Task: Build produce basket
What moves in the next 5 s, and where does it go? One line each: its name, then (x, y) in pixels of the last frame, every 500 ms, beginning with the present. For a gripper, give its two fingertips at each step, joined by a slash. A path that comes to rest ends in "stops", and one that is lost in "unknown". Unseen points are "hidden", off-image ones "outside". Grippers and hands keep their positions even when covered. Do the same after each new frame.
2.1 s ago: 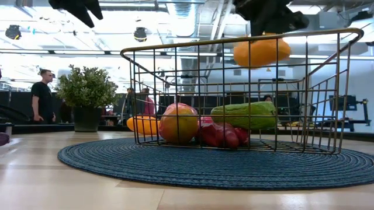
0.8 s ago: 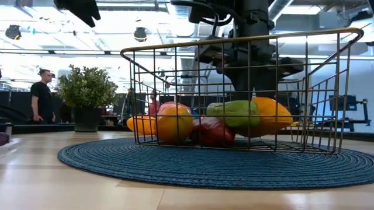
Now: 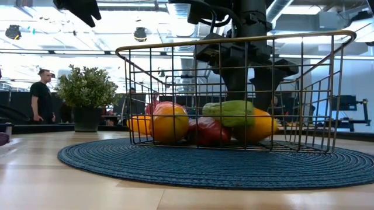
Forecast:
dark purple eggplant: (1, 139) (1, 139) (1, 139) (1, 139) (1, 139) (1, 139) (29, 104) (64, 61) (98, 19) (146, 22) (198, 37)
robot's left gripper: (95, 27)/(100, 21) (95, 27)/(100, 21) (103, 40)/(106, 36) (60, 34)/(63, 22) outside outside outside outside (94, 32)/(93, 30) (194, 9)/(195, 6) (221, 39)/(224, 36)
robot's right gripper: (239, 110)/(262, 114) (230, 72)/(247, 80) (234, 41)/(246, 47) (238, 32)/(246, 38) (239, 35)/(244, 40) (239, 35)/(244, 40) (240, 32)/(245, 38) (241, 28)/(245, 34) (247, 23)/(249, 26) (265, 7)/(265, 7) (268, 6)/(268, 6)

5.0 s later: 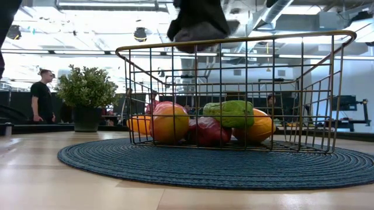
dark purple eggplant: (198, 37) (191, 66) (189, 86) (187, 93) stops
dark red pepper: (208, 131) (208, 131) (214, 133) stops
robot's left gripper: (221, 39)/(224, 36) (213, 69)/(216, 67) (203, 96)/(205, 94) (204, 98)/(211, 93) (205, 69)/(213, 61) (159, 34)/(164, 34) (129, 43)/(132, 44) (102, 50)/(107, 50) (93, 41)/(97, 40) stops
robot's right gripper: (268, 6)/(268, 6) (261, 14)/(261, 14) (260, 15)/(260, 15) (260, 14)/(260, 15) (260, 15)/(260, 15) (252, 19)/(253, 19) (253, 22)/(256, 25) (225, 46)/(236, 50) (203, 85)/(216, 89) (200, 87)/(213, 92) (202, 89)/(216, 92)

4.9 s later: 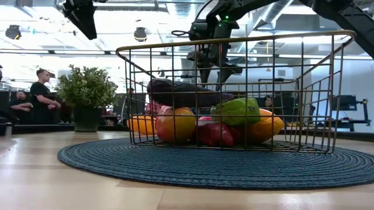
robot's right gripper: (202, 88)/(215, 92) (200, 88)/(216, 91) (202, 110)/(218, 110) (198, 120)/(214, 121) (201, 122)/(211, 122) (206, 122)/(207, 122) (205, 112)/(205, 112) (191, 108)/(196, 110) (182, 109)/(201, 114) (180, 109)/(202, 114) (181, 111)/(202, 117)

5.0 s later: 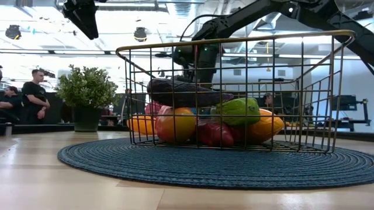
orange papaya: (258, 126) (258, 126) (258, 126) (258, 126) (258, 126) (258, 126) (258, 126) (258, 126) (280, 127) (281, 126) (277, 124)
dark purple eggplant: (186, 94) (186, 94) (186, 94) (186, 94) (186, 94) (186, 94) (186, 94) (186, 94) (202, 96) (218, 105) (230, 114)
red-orange mango: hidden hidden hidden hidden hidden (189, 83) (210, 24) (247, 36) (277, 69) (262, 78) (240, 82)
wire basket: (236, 92) (236, 92) (236, 92) (236, 92) (236, 92) (236, 92) (236, 92) (236, 92) (245, 92) (240, 92) (233, 92)
green gourd: (236, 111) (236, 111) (236, 111) (236, 111) (236, 111) (236, 111) (236, 111) (236, 111) (258, 115) (267, 124) (269, 132)
dark red pepper: (216, 133) (216, 133) (216, 133) (216, 133) (216, 133) (216, 133) (216, 133) (216, 133) (227, 132) (221, 133) (212, 135)
yellow-red mango: (175, 124) (175, 124) (175, 124) (175, 124) (175, 124) (175, 124) (175, 124) (175, 124) (182, 123) (171, 123) (158, 123)
robot's right gripper: (181, 111)/(202, 117) (177, 116)/(198, 123) (175, 119)/(197, 126) (178, 127)/(198, 133) (187, 130)/(200, 133) (184, 90)/(196, 95) (212, 18)/(224, 30) (240, 22)/(258, 32) (311, 72)/(327, 70) (258, 82)/(275, 87) (246, 80)/(265, 88)

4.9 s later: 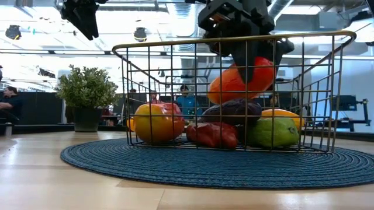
orange papaya: (277, 124) (277, 124) (277, 117) (275, 118) (272, 122) (272, 122) (273, 123) (277, 123) (280, 124) (284, 124) (288, 124)
dark purple eggplant: (230, 114) (230, 114) (227, 123) (225, 121) (227, 114) (227, 114) (229, 114) (235, 114) (242, 114) (247, 114) (252, 113)
red-orange mango: (242, 82) (233, 82) (234, 92) (231, 89) (213, 70) (206, 73) (199, 78) (198, 88) (196, 98) (197, 101) (199, 102)
wire basket: (233, 92) (233, 92) (224, 92) (221, 92) (221, 92) (221, 92) (222, 92) (228, 92) (233, 92) (238, 91) (243, 91)
green gourd: (269, 132) (269, 132) (274, 133) (273, 133) (269, 133) (269, 133) (271, 133) (280, 134) (289, 134) (295, 134) (301, 134)
dark red pepper: (212, 135) (212, 135) (206, 135) (201, 134) (201, 134) (201, 134) (202, 134) (207, 135) (212, 135) (217, 135) (222, 135)
yellow-red mango: (158, 123) (158, 123) (153, 123) (149, 123) (149, 123) (149, 123) (149, 123) (152, 122) (154, 121) (158, 121) (163, 120)
robot's right gripper: (251, 82)/(268, 88) (240, 82)/(259, 90) (244, 111)/(262, 115) (244, 110)/(261, 115) (223, 78)/(238, 88) (230, 90)/(242, 96) (204, 90)/(220, 98) (209, 99)/(227, 105) (212, 115)/(228, 118) (209, 118)/(225, 119) (210, 115)/(226, 117)

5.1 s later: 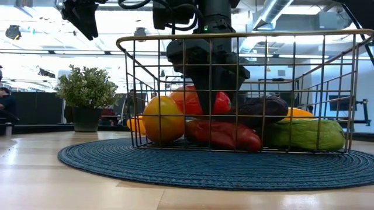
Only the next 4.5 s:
orange papaya: (289, 124) (276, 125) (266, 125) hidden hidden hidden hidden hidden hidden hidden
red-orange mango: (199, 102) (186, 99) (177, 97) (182, 101) (186, 103) (187, 105) (189, 107) stops
wire basket: (244, 91) (236, 91) (230, 90) stops
green gourd: (302, 134) (294, 134) (288, 133) stops
robot's left gripper: (92, 40)/(96, 38) (92, 40)/(96, 38) (92, 40)/(96, 38) (92, 40)/(96, 38) (92, 40)/(96, 38) (92, 40)/(96, 38) (93, 40)/(97, 38) (95, 41)/(99, 39) (108, 48)/(111, 47) (132, 58)/(133, 56)
robot's right gripper: (210, 115)/(226, 117) (206, 114)/(222, 117) (180, 105)/(200, 115) (189, 107)/(209, 116) (193, 113)/(210, 120) (193, 113)/(216, 122) (197, 111)/(220, 119) (212, 55)/(230, 71) (209, 45)/(219, 52) (228, 24)/(232, 27)

